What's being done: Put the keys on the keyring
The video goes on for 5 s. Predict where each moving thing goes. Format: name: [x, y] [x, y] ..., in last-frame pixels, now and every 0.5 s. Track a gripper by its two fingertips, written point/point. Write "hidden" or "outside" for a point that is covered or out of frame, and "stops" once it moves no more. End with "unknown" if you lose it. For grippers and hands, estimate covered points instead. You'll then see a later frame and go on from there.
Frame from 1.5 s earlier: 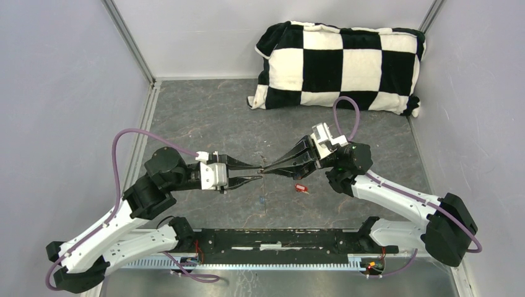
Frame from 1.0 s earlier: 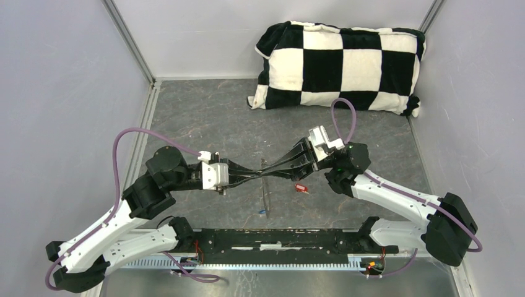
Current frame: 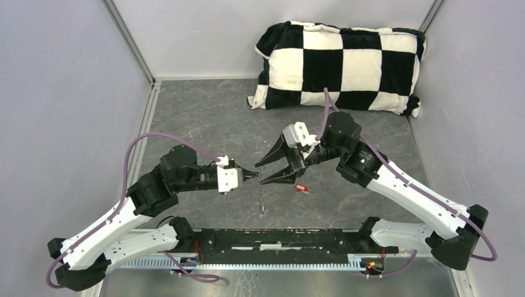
red-tagged key: [302, 189] [302, 189] [302, 189] [302, 189] [302, 189] hidden hidden [288, 187] stops
large metal keyring: [261, 187] [262, 184] [263, 180] stops
robot's right gripper: [261, 181]/[256, 166] [269, 177]/[269, 159] [296, 185]/[305, 173] [296, 192]/[306, 181] [296, 187]/[301, 181] [296, 188]/[300, 183] [293, 185]/[293, 185] [285, 183]/[285, 183] [291, 189]/[294, 185] [291, 182]/[303, 169] [286, 172]/[300, 160]

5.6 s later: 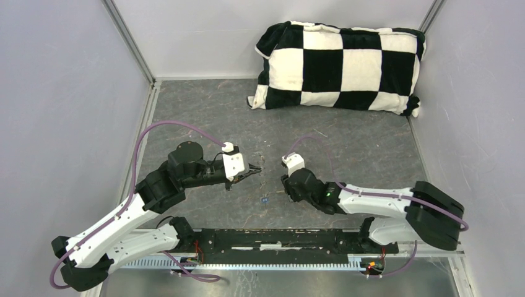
red-tagged key: [286, 191] [286, 191] [286, 191] [281, 191] [277, 191] [270, 187] [274, 179] [281, 172] [294, 191] stops
robot's right gripper: [286, 189]/[294, 185] [287, 189]/[292, 187] [288, 189]/[291, 188] [290, 188]/[290, 188] [283, 181]/[283, 181] [270, 182]/[270, 182] [265, 174]/[265, 174] [278, 166]/[278, 166] [296, 187]/[296, 187] [295, 184]/[295, 184] [290, 183]/[294, 180]

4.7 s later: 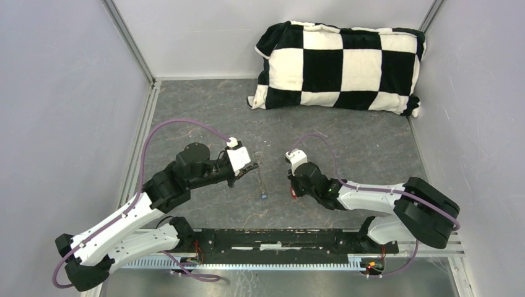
red-tagged key: [293, 192] [293, 192] [294, 193] [294, 193] [294, 193] [287, 188] [275, 181] [265, 182] [261, 177] stops
robot's right gripper: [292, 182]/[292, 182] [288, 183]/[297, 177] [291, 185]/[297, 181] [292, 184]/[295, 182] [293, 183]/[293, 183] [291, 184]/[291, 184] [281, 180]/[281, 180] [265, 176]/[265, 176] [262, 171]/[262, 171] [260, 167]/[260, 167] [259, 164]/[259, 164]

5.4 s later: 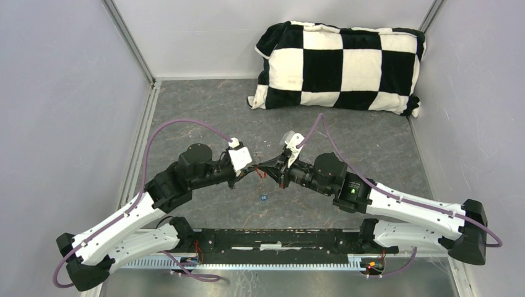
red-tagged key: [261, 172] [260, 171] [259, 170] [260, 172] [267, 175] [273, 185] [273, 184] [273, 187] [273, 186] [271, 190] [271, 190]
blue-tagged key: [263, 197] [262, 197] [262, 197] [264, 198] [265, 203] [271, 208] [269, 204] [267, 204] [273, 222] [271, 224] [261, 198]
large metal keyring: [260, 173] [260, 173] [259, 173] [260, 173] [266, 178] [270, 189] [269, 192] [270, 194] [271, 197] [268, 199] [266, 188]
robot's left gripper: [258, 167]/[258, 167] [258, 166]/[258, 166] [257, 166]/[257, 166] [259, 167]/[259, 167] [265, 172]/[265, 172] [270, 179]/[270, 179] [271, 178]/[271, 178] [271, 178]/[271, 178] [269, 177]/[269, 184] [266, 184]/[266, 187] [268, 184]/[268, 184]
robot's right gripper: [259, 164]/[259, 164] [262, 162]/[262, 162] [262, 163]/[262, 163] [264, 165]/[264, 165] [268, 170]/[270, 167] [279, 179]/[283, 160] [266, 186]/[267, 171] [270, 177]/[270, 177] [267, 174]/[267, 174] [268, 180]/[268, 180] [267, 183]/[267, 183]

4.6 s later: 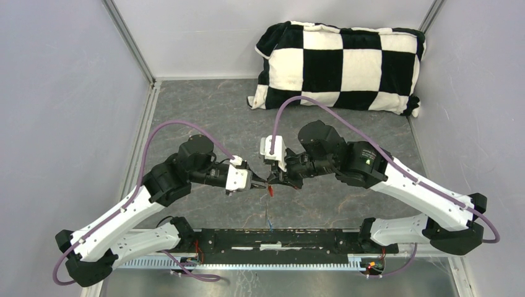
red-tagged key: [271, 190] [272, 190] [272, 193] [278, 191] [278, 189] [277, 189] [278, 189] [279, 188] [277, 190] [276, 188] [279, 178]
blue-tagged key: [271, 225] [258, 191] [272, 223] [276, 231] [277, 221] [276, 226] hidden [274, 221] [277, 218] hidden [275, 217]
large metal keyring: [267, 199] [266, 186] [269, 198] [273, 201] [275, 194] [275, 191] [274, 189] [273, 196] [273, 193] [272, 189] [276, 188]
robot's left gripper: [267, 183]/[266, 186] [268, 184]/[268, 184] [269, 185]/[269, 185] [274, 180]/[274, 180] [275, 180]/[275, 180] [274, 181]/[274, 181] [274, 180]/[274, 180] [272, 178]/[272, 184] [271, 184]/[270, 187] [270, 186]/[270, 186] [278, 168]/[278, 168]
robot's right gripper: [268, 180]/[268, 180] [267, 184]/[267, 184] [267, 182]/[268, 172] [276, 184]/[276, 174] [275, 181]/[275, 177] [275, 178]/[275, 178] [273, 179]/[273, 179] [272, 179]/[272, 179] [269, 182]/[269, 182] [267, 183]/[268, 176] [284, 177]/[288, 160]

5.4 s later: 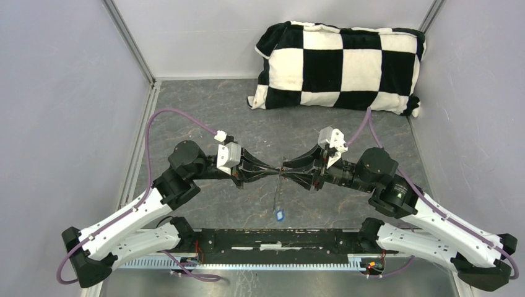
red-tagged key: [282, 174] [283, 176] [282, 183] [280, 186] [279, 186] [279, 186] [279, 186] [280, 186] [282, 191] [281, 193] [280, 195]
large metal keyring: [280, 183] [281, 173] [277, 184] [276, 186] [275, 188] [276, 187] [276, 189] [276, 188] [275, 193] [274, 198] [274, 202]
robot's left gripper: [280, 171]/[280, 171] [280, 172]/[280, 172] [278, 177]/[278, 177] [277, 179]/[277, 179] [277, 180]/[277, 180] [277, 179]/[277, 179] [277, 178]/[277, 178] [277, 179]/[277, 179] [273, 181]/[273, 185] [274, 180]/[273, 189] [275, 186]/[274, 188]
robot's right gripper: [281, 170]/[283, 163] [283, 171]/[283, 171] [278, 180]/[279, 172] [285, 178]/[286, 162] [276, 177]/[276, 172] [277, 176]/[277, 175] [276, 178]/[276, 174] [277, 176]/[277, 176] [277, 183]/[277, 183] stops

